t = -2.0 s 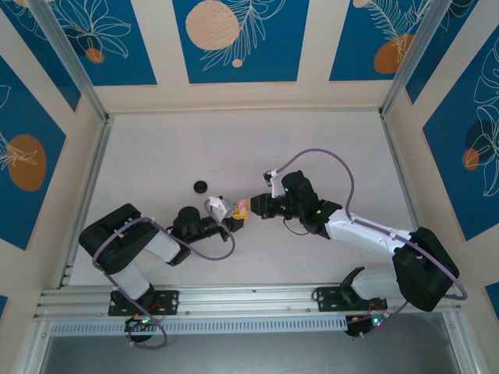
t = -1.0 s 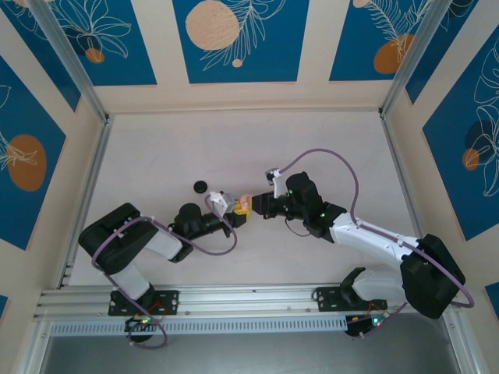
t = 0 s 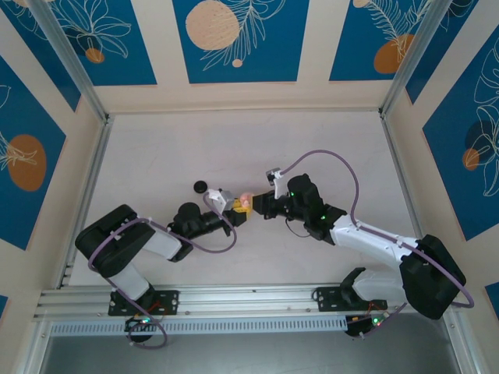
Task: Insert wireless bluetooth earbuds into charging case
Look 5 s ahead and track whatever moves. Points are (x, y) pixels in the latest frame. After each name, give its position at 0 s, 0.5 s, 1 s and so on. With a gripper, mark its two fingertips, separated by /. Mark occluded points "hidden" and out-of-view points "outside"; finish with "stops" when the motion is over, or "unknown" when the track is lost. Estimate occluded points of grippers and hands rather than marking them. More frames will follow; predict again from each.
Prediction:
robot's right gripper: (256, 194)/(258, 193) (254, 196)/(260, 195) (252, 197)/(261, 194) (255, 197)/(265, 193) (265, 197)/(271, 194) (265, 201)/(269, 200) (263, 203)/(267, 202) (262, 202)/(265, 202) (260, 201)/(263, 201) (258, 201)/(261, 200) (259, 200)/(265, 199)

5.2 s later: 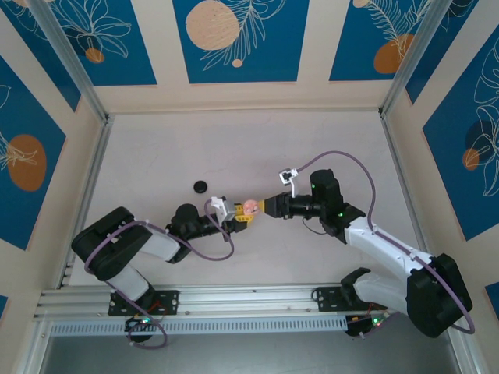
round pink charging case: (250, 207) (250, 207) (250, 208) (252, 211) (251, 213) (251, 212) (247, 201) hidden hidden hidden (226, 183)
robot's left gripper: (252, 211)/(254, 215) (252, 212)/(254, 216) (252, 213)/(254, 217) (254, 215)/(255, 219) (255, 218)/(256, 222) (254, 214)/(255, 218) (246, 205)/(249, 208) (235, 189)/(238, 189) (230, 181)/(233, 180) (228, 187)/(233, 185) (219, 181)/(228, 179)
robot's right gripper: (262, 198)/(268, 197) (259, 202)/(262, 202) (262, 206)/(266, 205) (261, 201)/(271, 198) (249, 204)/(256, 201) (257, 204)/(261, 200) (267, 196)/(274, 196) (264, 201)/(271, 201) (257, 202)/(264, 202) (254, 204)/(261, 205) (252, 203)/(259, 203)

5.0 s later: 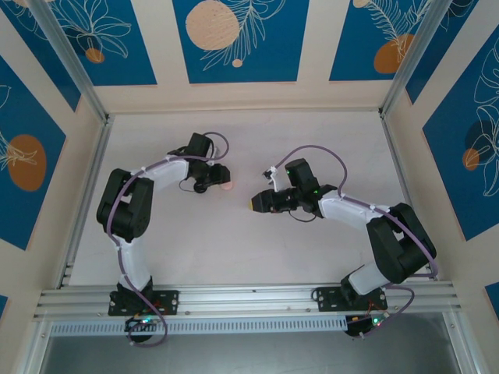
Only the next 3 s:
robot's left gripper: (220, 181)/(228, 179) (196, 163)/(210, 162) (144, 172)/(174, 173) (151, 181)/(179, 185) (150, 180)/(178, 182) (141, 176)/(168, 175) (148, 177)/(174, 178)
robot's right gripper: (252, 203)/(259, 203) (260, 194)/(272, 193) (308, 171)/(334, 172) (328, 171)/(354, 175) (320, 172)/(345, 174) stops

